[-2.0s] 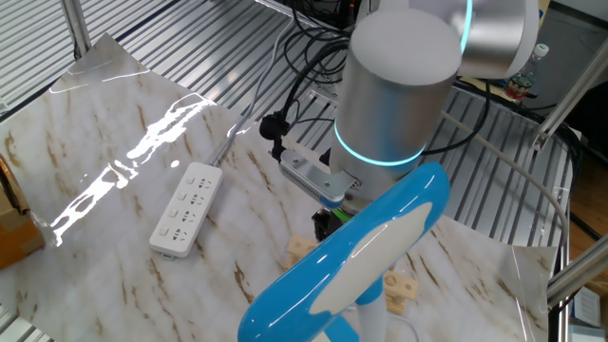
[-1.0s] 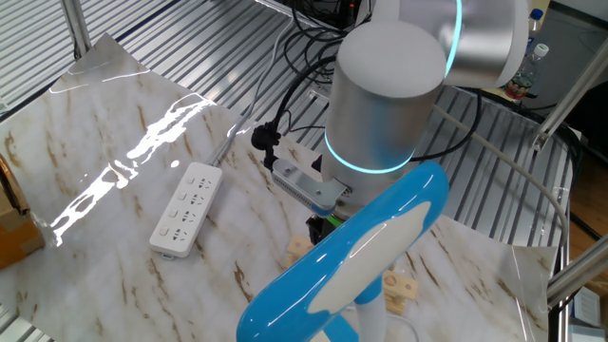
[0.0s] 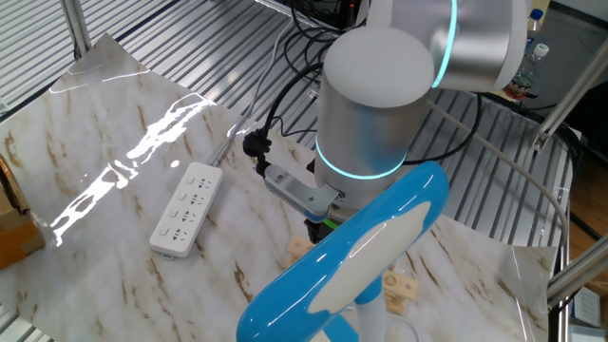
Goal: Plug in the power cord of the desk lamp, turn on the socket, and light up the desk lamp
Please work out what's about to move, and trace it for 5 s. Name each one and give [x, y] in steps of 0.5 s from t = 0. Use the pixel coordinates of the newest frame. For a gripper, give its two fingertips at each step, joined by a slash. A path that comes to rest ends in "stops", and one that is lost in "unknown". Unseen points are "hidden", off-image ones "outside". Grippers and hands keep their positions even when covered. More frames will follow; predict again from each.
white power plug: hidden hidden hidden hidden hidden hidden [338, 226] [311, 224] [282, 224] [251, 225] [243, 226]
gripper: [346, 265]/[328, 252] [345, 265]/[327, 252] [341, 262]/[332, 255] [342, 260]/[333, 253] [345, 256]/[337, 250] [345, 244]/[338, 238] [342, 234]/[336, 227] [314, 226]/[309, 218] [280, 224]/[277, 216] [249, 223]/[247, 215] [241, 223]/[241, 215]

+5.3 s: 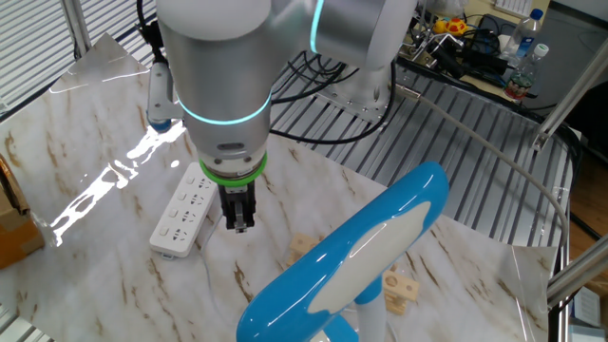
white power plug: [238, 226] [237, 226] [234, 226] [207, 233] [180, 234] [172, 235] [171, 236] [169, 236] [168, 235] [164, 236] [157, 238]
gripper: [241, 224]/[240, 215] [241, 224]/[241, 215] [236, 224]/[237, 215] [201, 232]/[203, 223] [185, 231]/[188, 223] [178, 232]/[181, 224] [177, 232]/[180, 224] [177, 233]/[180, 225] [178, 232]/[181, 223] [173, 235]/[177, 226] [153, 238]/[156, 229]

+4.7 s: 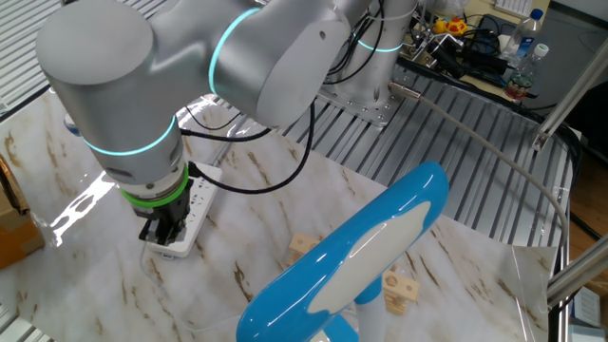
white power plug: [162, 237] [154, 238] [145, 239] [139, 239] [143, 235] [151, 228] [153, 226] [158, 224] [159, 226] stops
gripper: [170, 236]/[174, 227] [153, 238]/[157, 230] [156, 235]/[160, 227] [154, 237]/[158, 229] [155, 235]/[160, 227] [164, 227]/[168, 219] [164, 228]/[169, 221] stops

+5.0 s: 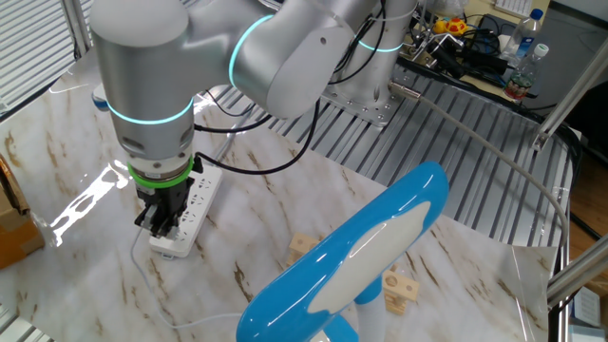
white power plug: [161, 229] [163, 229] [165, 229] [168, 228] [170, 231] [174, 231] [177, 231] [182, 232] [186, 232] stops
gripper: [166, 232]/[171, 224] [167, 231]/[172, 224] [169, 231]/[174, 224] [174, 231]/[178, 224] [175, 233]/[180, 226] [178, 234]/[183, 227] [180, 235]/[185, 228] [182, 238]/[189, 227] [180, 242]/[194, 219] [185, 239]/[203, 206] [195, 224]/[206, 200]

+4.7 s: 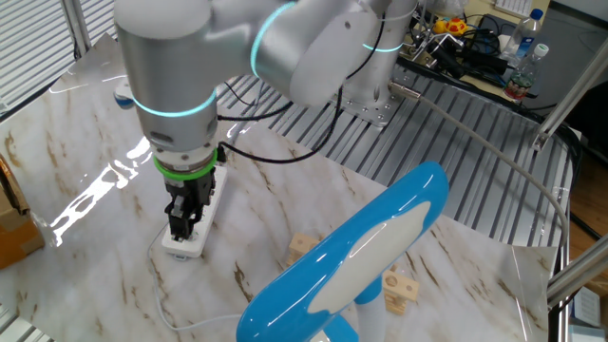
gripper: [187, 235]/[204, 202] [199, 218]/[207, 196] [200, 197]/[201, 196] [197, 181]/[197, 181] [190, 178]/[190, 178] [183, 184]/[183, 184] [181, 186]/[181, 186] [181, 187]/[181, 187] [179, 187]/[179, 187] [166, 197]/[162, 192] [170, 204]/[165, 198]

